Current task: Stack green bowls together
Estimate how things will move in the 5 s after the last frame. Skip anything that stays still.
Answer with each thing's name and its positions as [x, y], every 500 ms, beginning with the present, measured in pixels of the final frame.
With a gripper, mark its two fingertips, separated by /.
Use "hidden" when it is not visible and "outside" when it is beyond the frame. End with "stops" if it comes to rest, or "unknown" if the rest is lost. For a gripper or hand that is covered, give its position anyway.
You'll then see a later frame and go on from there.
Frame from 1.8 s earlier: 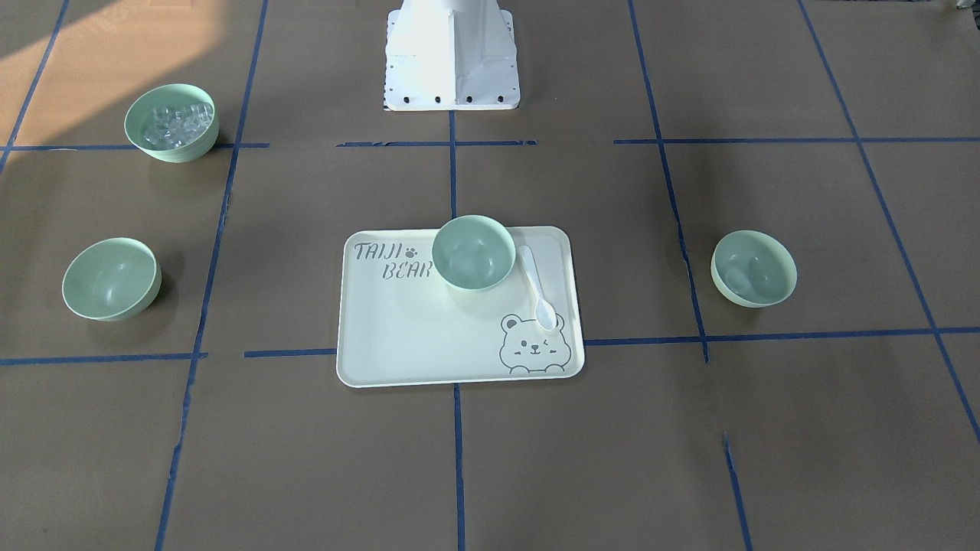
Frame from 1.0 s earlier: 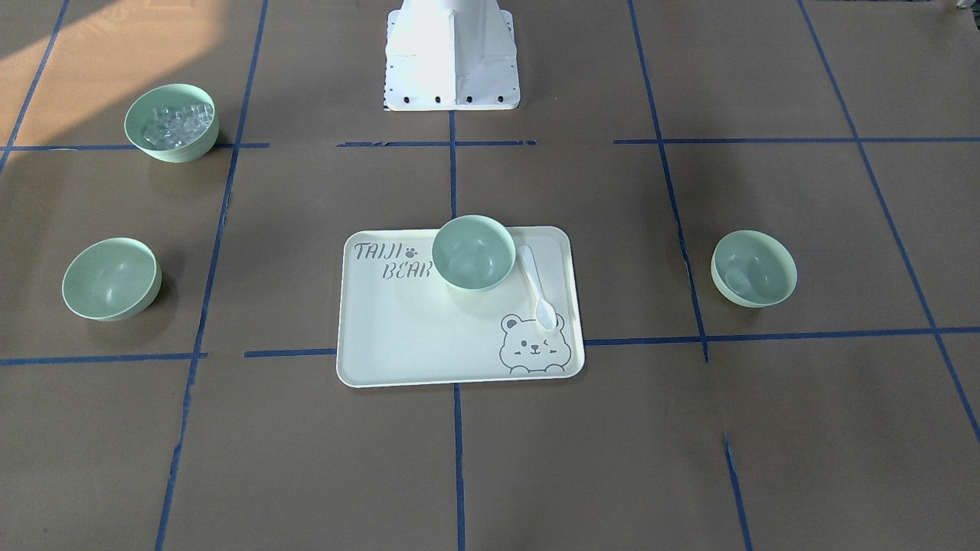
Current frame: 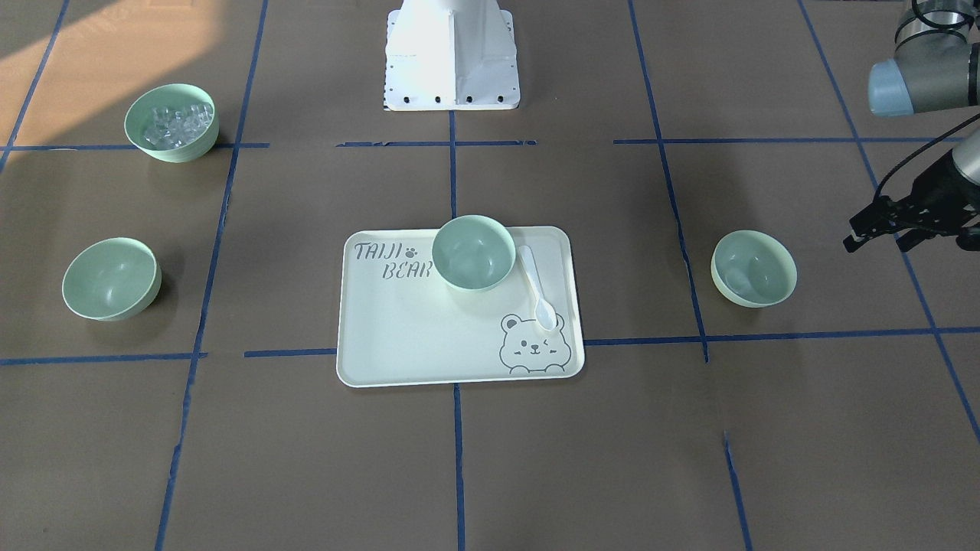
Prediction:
empty green bowl: [753, 269] [753, 269] [752, 267] [749, 258] [736, 255] [716, 256] [697, 257] [678, 260] [602, 251] [537, 245] [480, 241]
empty green bowl: [112, 279] [112, 279] [112, 279] [112, 279] [112, 279] [112, 279] [112, 279] [112, 279] [102, 279] [93, 280] [86, 282]
robot's left gripper: [899, 248]/[848, 248] [844, 256]/[797, 257] [804, 262]/[762, 264] [776, 262]/[770, 262] [780, 246]/[778, 247] [749, 248]/[747, 249] [727, 249]/[725, 249] [708, 249]/[706, 250] [637, 240]/[635, 241] [548, 229]/[546, 230] [516, 230]/[513, 231]
robot's right gripper: outside outside outside outside outside [68, 284]/[10, 288] [89, 287]/[37, 290] [83, 289]/[64, 290] [76, 284]/[73, 285] [53, 285]/[51, 285] [54, 288]/[52, 288]

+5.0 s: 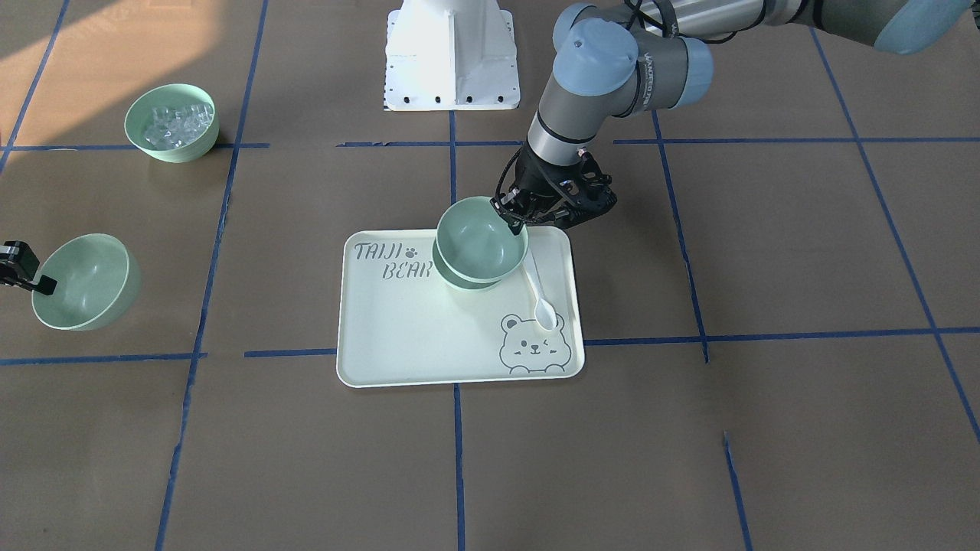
empty green bowl: [86, 282] [87, 283] [148, 281] [218, 278] [311, 261] [420, 235] [463, 230] [466, 239] stops
robot's left gripper: [517, 230]/[515, 231] [507, 230]/[504, 231] [522, 225]/[493, 234] [591, 234]/[538, 246] [691, 247]/[633, 251] [758, 258]/[698, 260] [771, 260]/[711, 262] [772, 260]/[712, 263] [773, 261]/[713, 263] [791, 262]/[730, 262] [884, 262]/[819, 257]
robot's right gripper: [54, 288]/[52, 288] [55, 290]/[53, 290] [61, 293]/[59, 294] [144, 292]/[142, 292] [296, 265]/[294, 266] [405, 233]/[403, 234] [428, 229]/[426, 229] [431, 235]/[429, 235] [447, 237]/[409, 240] [407, 231]/[348, 235] [268, 226]/[201, 235]

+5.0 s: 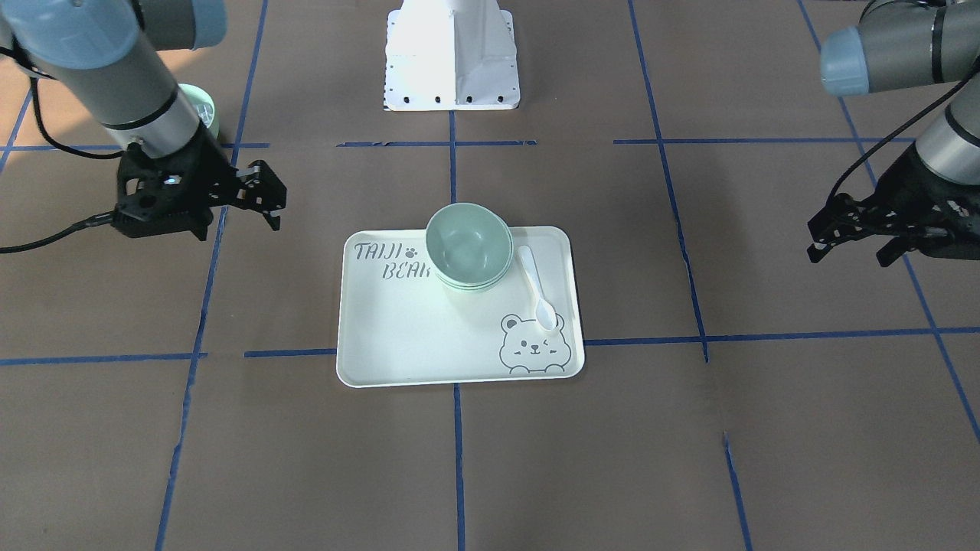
robot's left gripper: [874, 262]/[809, 258] outside/[914, 249] outside/[972, 240] outside outside stops
robot's right gripper: [284, 224]/[218, 233] [84, 236]/[11, 253] outside outside outside outside outside outside stops

